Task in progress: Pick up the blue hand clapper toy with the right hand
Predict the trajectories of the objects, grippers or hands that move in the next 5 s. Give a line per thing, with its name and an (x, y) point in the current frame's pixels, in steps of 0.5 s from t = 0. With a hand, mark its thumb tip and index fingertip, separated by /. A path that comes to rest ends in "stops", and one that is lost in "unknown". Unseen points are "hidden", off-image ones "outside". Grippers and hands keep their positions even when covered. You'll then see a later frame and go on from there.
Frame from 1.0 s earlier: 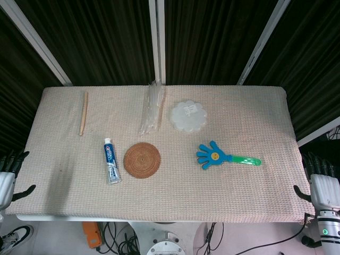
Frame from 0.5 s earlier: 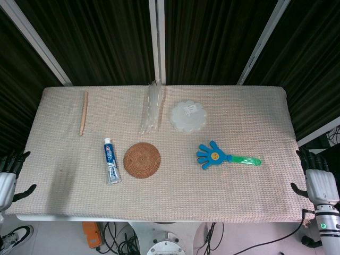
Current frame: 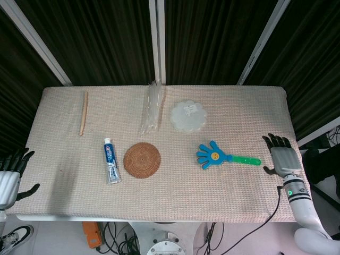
blue hand clapper toy: (226, 157) (226, 157) (226, 157) (225, 156) (225, 156) (224, 154) (223, 148) (222, 142) (223, 145) (228, 151) (232, 152)
right robot hand: (264, 167)/(263, 137) (242, 166)/(239, 145) (236, 164)/(234, 149) (235, 160)/(234, 151) (235, 159)/(234, 151) (234, 156)/(233, 149) (232, 153)/(232, 146) (230, 151)/(230, 143) (228, 153)/(228, 143) (232, 157)/(228, 142) (237, 157)/(231, 139)

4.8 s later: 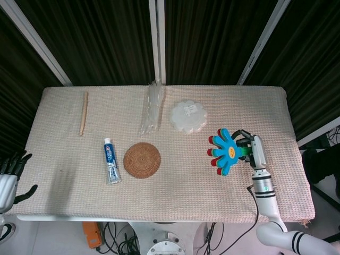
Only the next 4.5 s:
blue hand clapper toy: (233, 152) (229, 152) (231, 146) (238, 137) (241, 138) (234, 149) (234, 151) (233, 151) (226, 149) (216, 149)
right robot hand: (239, 158)/(232, 138) (235, 156)/(229, 141) (237, 151)/(233, 138) (240, 147)/(240, 132) (242, 148)/(243, 133) (240, 152)/(235, 142) (240, 154)/(236, 145) (239, 154)/(236, 145) (231, 152)/(228, 143) (221, 152)/(218, 143)

